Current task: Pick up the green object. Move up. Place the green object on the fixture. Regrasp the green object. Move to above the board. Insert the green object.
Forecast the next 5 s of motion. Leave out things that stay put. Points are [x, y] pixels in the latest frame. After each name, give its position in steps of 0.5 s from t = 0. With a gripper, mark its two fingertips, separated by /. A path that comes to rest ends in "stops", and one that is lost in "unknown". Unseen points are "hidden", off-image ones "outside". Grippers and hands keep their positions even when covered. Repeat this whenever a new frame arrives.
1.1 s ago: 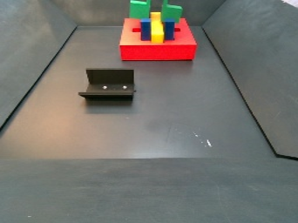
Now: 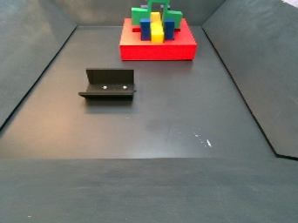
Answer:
gripper: outside/[162, 0] [151, 5]/[162, 5] stops

